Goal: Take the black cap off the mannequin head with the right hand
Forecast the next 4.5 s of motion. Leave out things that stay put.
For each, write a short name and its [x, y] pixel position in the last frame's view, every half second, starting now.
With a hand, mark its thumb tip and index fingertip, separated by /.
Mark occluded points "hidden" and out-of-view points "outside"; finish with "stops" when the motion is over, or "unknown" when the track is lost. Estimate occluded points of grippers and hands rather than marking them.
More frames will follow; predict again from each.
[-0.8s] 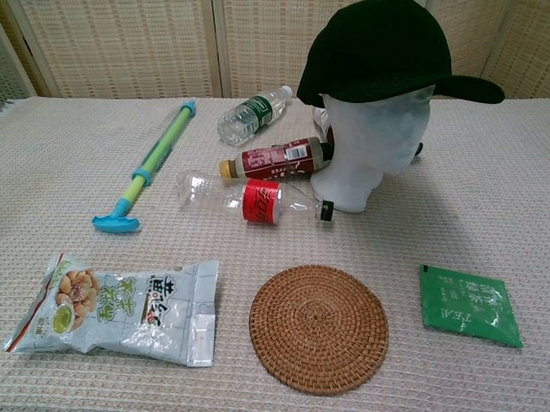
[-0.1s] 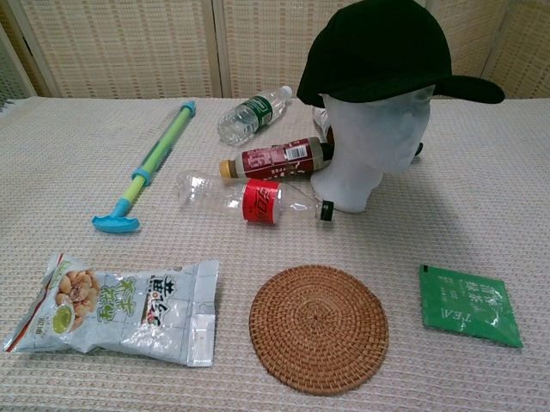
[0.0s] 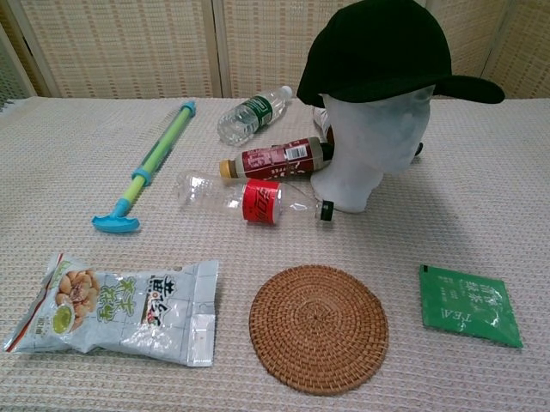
black baseball cap: [391, 57] [391, 57] [392, 53] [408, 42] [419, 37] [457, 46] [490, 89] [489, 139] [483, 167] [482, 179]
black five-fingered robot hand: outside [479, 106]/[478, 67] [479, 101]/[468, 69] [491, 49]/[471, 21] outside outside outside [533, 147]/[507, 119] outside outside

